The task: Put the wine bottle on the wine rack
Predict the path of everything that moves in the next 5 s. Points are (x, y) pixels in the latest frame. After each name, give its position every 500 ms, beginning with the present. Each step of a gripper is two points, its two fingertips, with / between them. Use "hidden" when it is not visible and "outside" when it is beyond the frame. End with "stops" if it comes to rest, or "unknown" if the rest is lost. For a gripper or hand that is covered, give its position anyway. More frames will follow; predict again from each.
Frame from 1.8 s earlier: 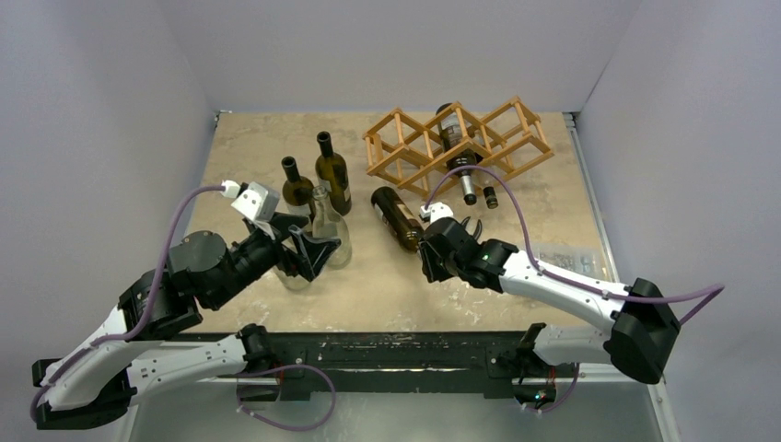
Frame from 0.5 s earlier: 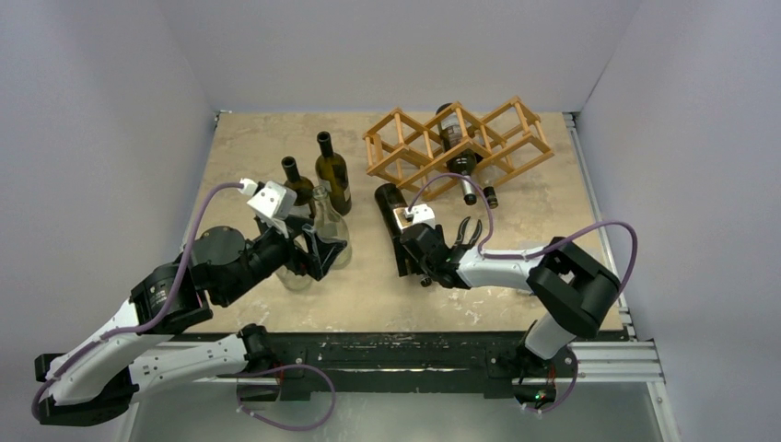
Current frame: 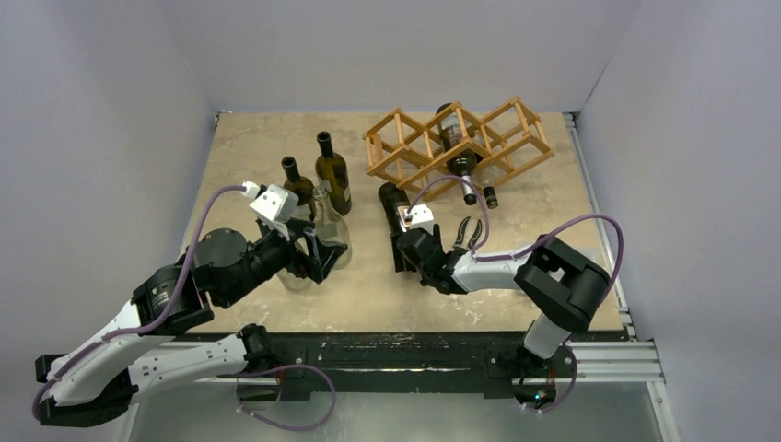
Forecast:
dark wine bottle: (404, 225) (411, 233) (415, 241) (421, 254) (432, 254) (443, 250) (451, 237) (450, 229) (448, 221) (443, 206) (436, 188)
robot's right gripper: (399, 254)/(424, 249) (408, 264)/(432, 259) (405, 276)/(428, 269) (415, 286)/(439, 282) (426, 285)/(451, 284) (435, 278)/(460, 277) (441, 265)/(467, 264) (439, 259)/(465, 256) (441, 249)/(466, 245) (437, 236)/(462, 232) (430, 223)/(455, 219)

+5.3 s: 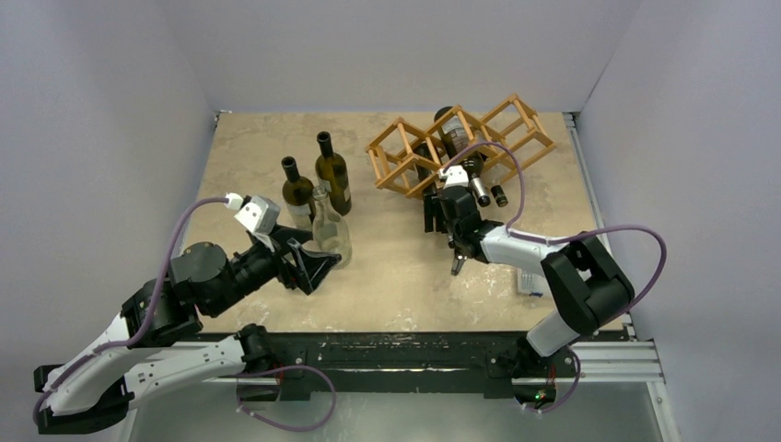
robot's left gripper: (313, 234)/(340, 254) (313, 235)/(339, 255) (318, 236)/(345, 255) (316, 233)/(343, 252) (317, 233)/(344, 252) (318, 232)/(346, 250) (316, 232)/(344, 250) (314, 231)/(343, 249) (303, 223)/(333, 241) (266, 225)/(297, 242) (243, 230)/(276, 243)
robot's right gripper: (427, 215)/(452, 211) (424, 205)/(449, 201) (422, 203)/(451, 198) (420, 201)/(453, 198) (428, 214)/(459, 211) (440, 218)/(451, 217) (432, 209)/(452, 207) (422, 209)/(454, 205) (405, 203)/(435, 190) (338, 206)/(363, 184) (309, 175)/(341, 159)

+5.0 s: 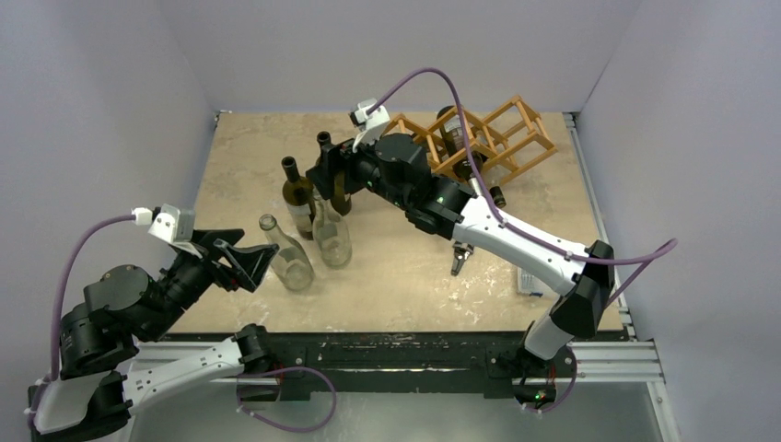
clear bottle with dark label: (331, 232) (331, 232) (340, 232) (376, 229) (385, 226) (393, 228) (387, 229) (388, 227) (397, 222) (387, 220) (398, 222)
robot's left gripper: (243, 230)/(276, 244) (246, 230)/(280, 244) (256, 229)/(290, 244) (271, 227)/(305, 242) (283, 225)/(316, 241) (285, 226)/(317, 243) (287, 203)/(323, 225) (282, 131)/(328, 150) (244, 147)/(294, 161) (236, 148)/(286, 159) (243, 148)/(292, 159)
robot's right gripper: (308, 174)/(340, 158) (308, 199)/(333, 185) (330, 198)/(342, 191) (391, 203)/(404, 198) (406, 223)/(418, 221) (421, 278)/(432, 274) (415, 294)/(426, 290) (399, 289)/(428, 280) (392, 277)/(418, 266) (388, 264)/(402, 259) (406, 269)/(421, 264)

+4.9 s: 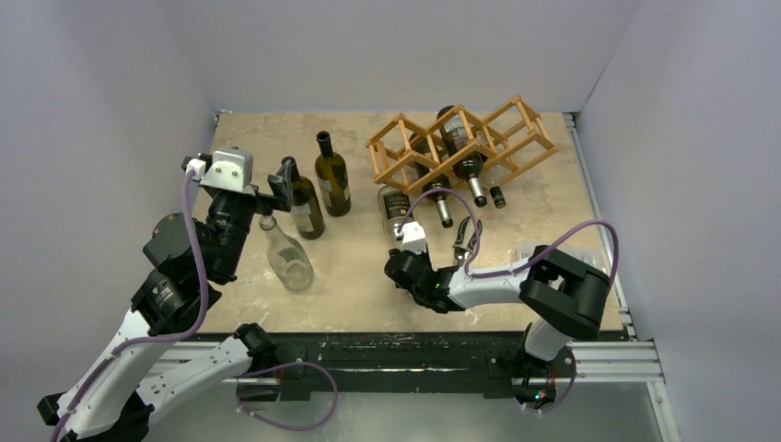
clear bottle with dark label: (398, 221) (402, 226) (404, 224) (400, 205) (418, 164) (470, 120) (493, 121) (500, 122) (497, 122) stops
robot's left gripper: (239, 147)/(288, 159) (246, 149)/(294, 161) (248, 150)/(295, 161) (248, 150)/(295, 161) (248, 150)/(295, 161) (251, 151)/(297, 162) stops
robot's right gripper: (399, 266)/(414, 262) (409, 272)/(423, 267) (409, 272)/(423, 265) (414, 264)/(429, 257) (415, 232)/(430, 223) (465, 166)/(483, 163) (500, 162)/(515, 163) (496, 155)/(508, 158) (496, 156)/(507, 159) (496, 159)/(508, 161) (502, 150)/(527, 155)

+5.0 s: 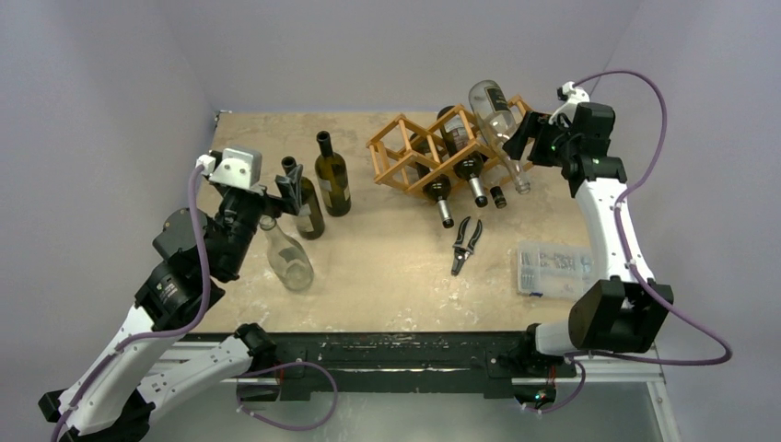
clear glass bottle: (288, 258) (288, 258) (288, 258) (288, 258) (288, 258) (288, 258) (288, 258) (290, 259) (309, 255) (325, 252) (328, 262)
robot's left gripper: (254, 151)/(300, 164) (250, 151)/(296, 163) (235, 154)/(282, 164) (228, 154)/(277, 163) stops
robot's right gripper: (505, 146)/(533, 151) (499, 131)/(530, 135) (385, 154)/(412, 141) (284, 230)/(306, 206) (256, 229)/(280, 206) (257, 226)/(274, 210) (257, 233)/(275, 216) (260, 226)/(272, 215) (321, 221)/(333, 213) (360, 261)/(369, 251) (385, 301)/(392, 290)

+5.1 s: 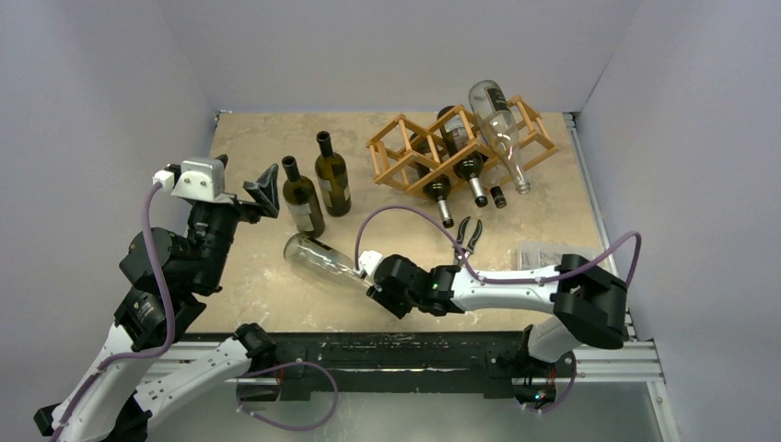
clear glass bottle: (330, 265) (326, 265) (325, 266) (324, 266) (324, 267) (341, 276) (376, 266) (409, 219) (435, 167) (440, 133) (439, 143)
robot's right gripper: (388, 305)/(394, 294) (385, 307)/(392, 294) (367, 307)/(380, 284) (348, 297)/(359, 278) (350, 298)/(359, 281) (372, 307)/(380, 289) (402, 297)/(414, 281) (432, 252)/(449, 241) (438, 212)/(458, 204) (438, 175)/(459, 170) (437, 177)/(455, 175)

